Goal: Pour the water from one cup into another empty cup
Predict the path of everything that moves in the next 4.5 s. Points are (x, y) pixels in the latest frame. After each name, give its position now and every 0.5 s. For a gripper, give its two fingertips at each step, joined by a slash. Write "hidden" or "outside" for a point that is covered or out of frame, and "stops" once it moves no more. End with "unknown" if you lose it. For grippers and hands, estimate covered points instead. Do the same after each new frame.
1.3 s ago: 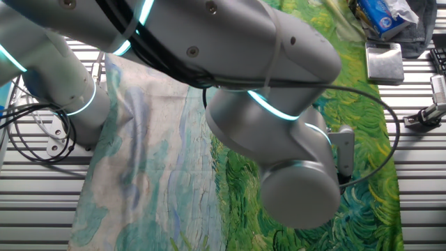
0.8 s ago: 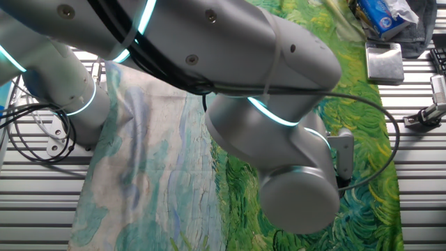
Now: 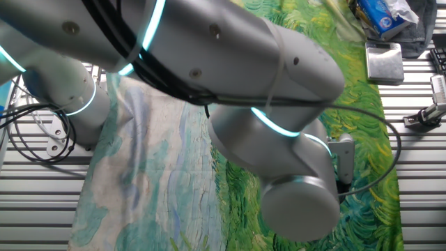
clear plastic cup: hidden hidden hidden hidden hidden hidden hidden hidden (281, 90) (285, 78)
gripper: (295, 79)/(295, 85) (295, 79)/(295, 85) (295, 80)/(296, 85) (295, 80)/(295, 85) (295, 80)/(295, 85) (295, 80)/(295, 85) (295, 80)/(295, 86) (296, 80)/(296, 86) (302, 79)/(303, 85) (306, 72)/(307, 78)

